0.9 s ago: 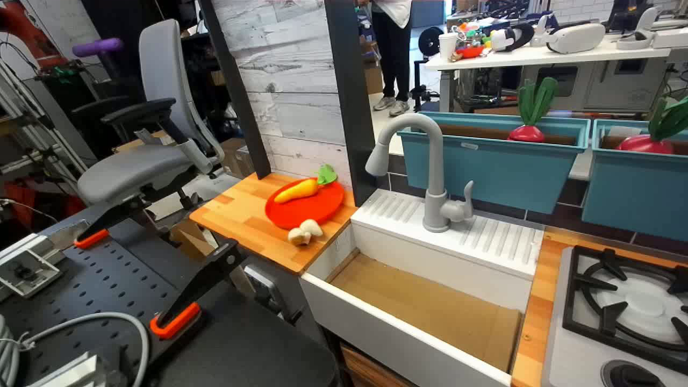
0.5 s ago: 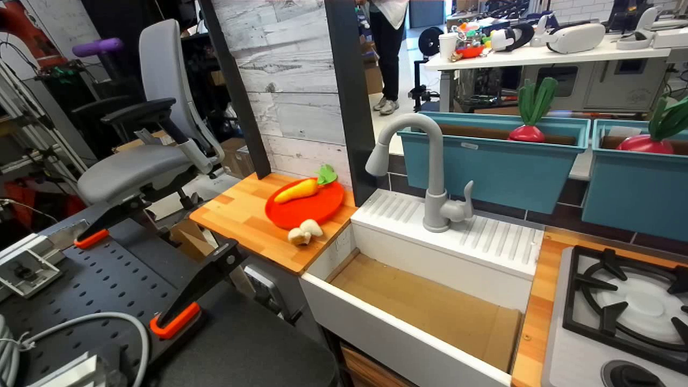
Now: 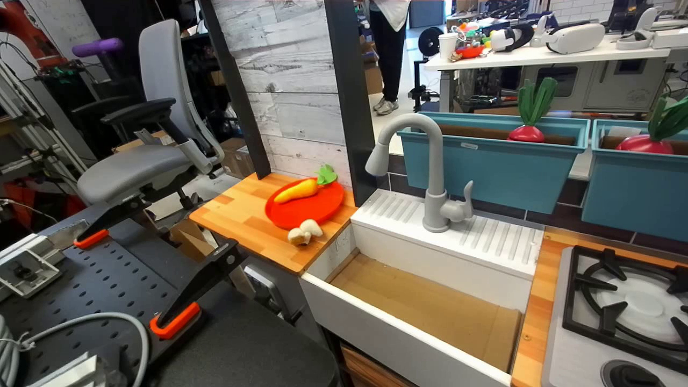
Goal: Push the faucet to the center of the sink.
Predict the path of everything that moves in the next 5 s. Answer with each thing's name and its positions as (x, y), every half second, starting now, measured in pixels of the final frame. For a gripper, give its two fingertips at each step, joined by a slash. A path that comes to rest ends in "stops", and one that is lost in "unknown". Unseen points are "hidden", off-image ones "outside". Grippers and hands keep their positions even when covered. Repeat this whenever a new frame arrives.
gray toy faucet: (420, 169) (420, 169) (420, 169) (420, 169) (420, 169) (420, 169) (421, 169) (423, 171) (426, 173) (430, 175) (432, 176)
gripper: outside outside (310, 29)/(293, 16) (371, 89)/(356, 69) (396, 135)/(381, 112) (398, 158)/(383, 133) (392, 161)/(382, 145) (391, 158)/(386, 152) (404, 164)/(394, 159) (418, 167)/(405, 163) (438, 172)/(410, 166)

